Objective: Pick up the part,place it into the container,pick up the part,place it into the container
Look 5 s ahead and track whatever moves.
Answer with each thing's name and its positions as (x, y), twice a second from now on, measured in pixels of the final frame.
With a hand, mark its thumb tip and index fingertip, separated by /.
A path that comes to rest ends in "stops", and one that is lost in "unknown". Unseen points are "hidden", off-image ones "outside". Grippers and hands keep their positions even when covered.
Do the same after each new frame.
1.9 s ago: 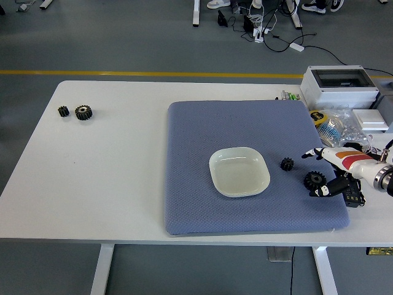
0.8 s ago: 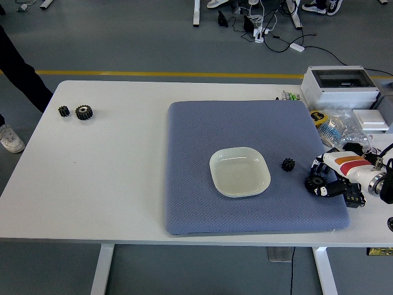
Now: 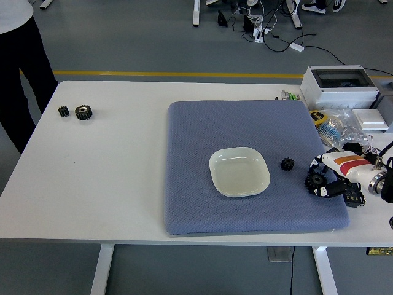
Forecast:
large black gear: (316, 181) (315, 182) (315, 183) (315, 182) (290, 160) (251, 162) (242, 170) (247, 174) stops
five-fingered robot hand: (309, 192)/(309, 173) (310, 196)/(308, 167) (308, 193)/(309, 175) (308, 190)/(309, 174) (282, 170)/(284, 152) (243, 173)/(244, 153) (234, 181)/(235, 162) (239, 180)/(236, 153) (243, 170)/(238, 127) (264, 166)/(265, 133) (279, 172)/(281, 147)

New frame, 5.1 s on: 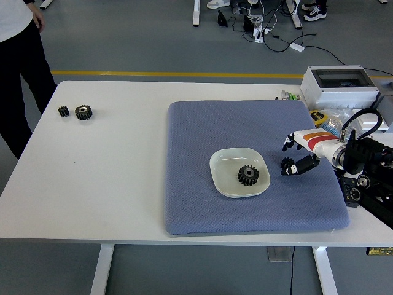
small black gear: (287, 164) (287, 164) (287, 164) (290, 166) (281, 156) (254, 158) (231, 172) (234, 179) (235, 185) stops
five-fingered robot hand: (281, 173)/(284, 150) (277, 176)/(279, 155) (281, 173)/(284, 155) (286, 171)/(289, 159) (278, 162)/(280, 149) (252, 166)/(252, 152) (229, 180)/(228, 165) (233, 186)/(231, 172) (234, 190)/(235, 177) (234, 192)/(232, 171) (235, 173)/(235, 148)

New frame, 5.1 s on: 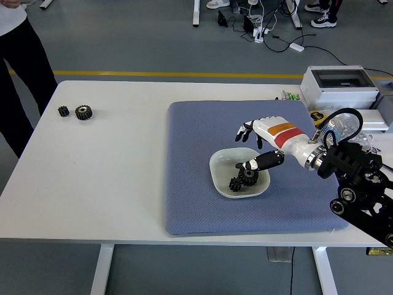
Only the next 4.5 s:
five-fingered robot hand: (236, 166)/(236, 141) (276, 128)/(285, 108) (271, 147)/(283, 112) (274, 138)/(290, 107) (335, 118)/(312, 81) (379, 109)/(360, 103) (384, 120)/(365, 113) (389, 120)/(368, 114) (392, 116)/(372, 107) (392, 113)/(368, 107)

